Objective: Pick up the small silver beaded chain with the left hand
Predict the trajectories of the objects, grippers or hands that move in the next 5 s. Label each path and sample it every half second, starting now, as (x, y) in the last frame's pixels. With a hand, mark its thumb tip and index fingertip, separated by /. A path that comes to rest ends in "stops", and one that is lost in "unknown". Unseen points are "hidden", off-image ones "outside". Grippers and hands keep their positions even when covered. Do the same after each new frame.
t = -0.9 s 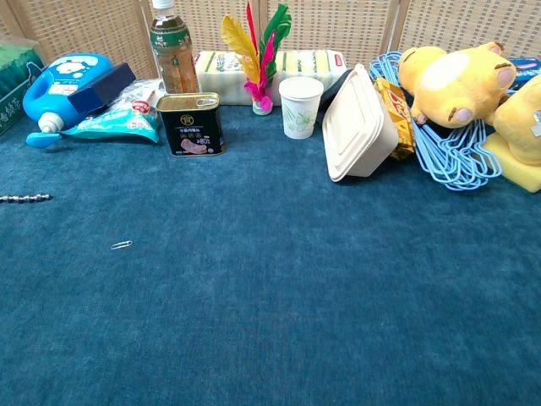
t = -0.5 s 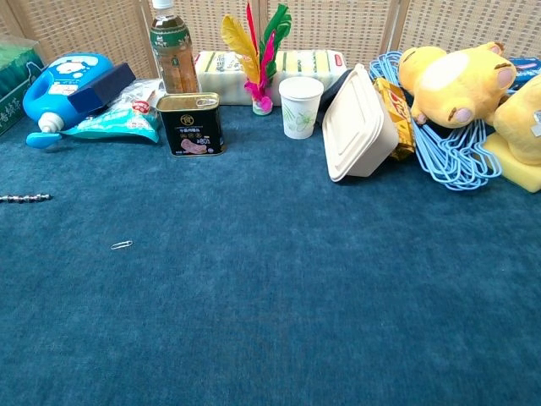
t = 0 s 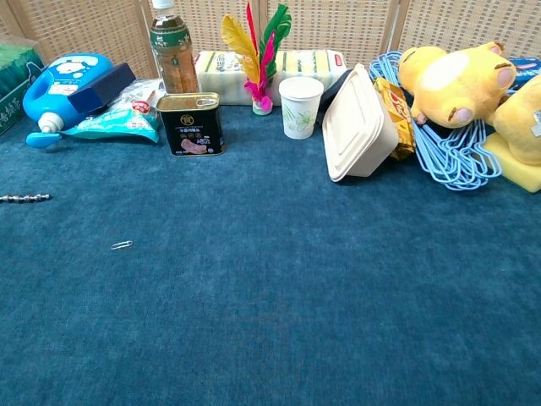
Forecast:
silver beaded chain: (25, 199) (25, 199) (25, 199) (25, 199) (25, 199) (25, 199) (25, 199) (24, 199) (20, 195) (28, 190) (57, 189)
left robot hand: outside outside outside (27, 189)/(34, 174) (32, 195)/(32, 183) (36, 199)/(36, 188) (42, 202)/(43, 194) (47, 203)/(45, 195) (43, 197)/(37, 189) (47, 193)/(41, 185) (75, 186)/(68, 180)

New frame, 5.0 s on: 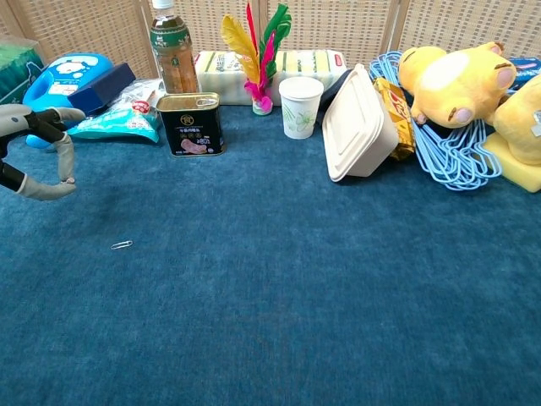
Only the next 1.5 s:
silver beaded chain: (57, 189) (84, 209) (102, 218) (103, 213)
left robot hand: (75, 186)/(68, 180) (94, 201)/(86, 194) (104, 205)/(97, 198) (104, 199)/(96, 192)

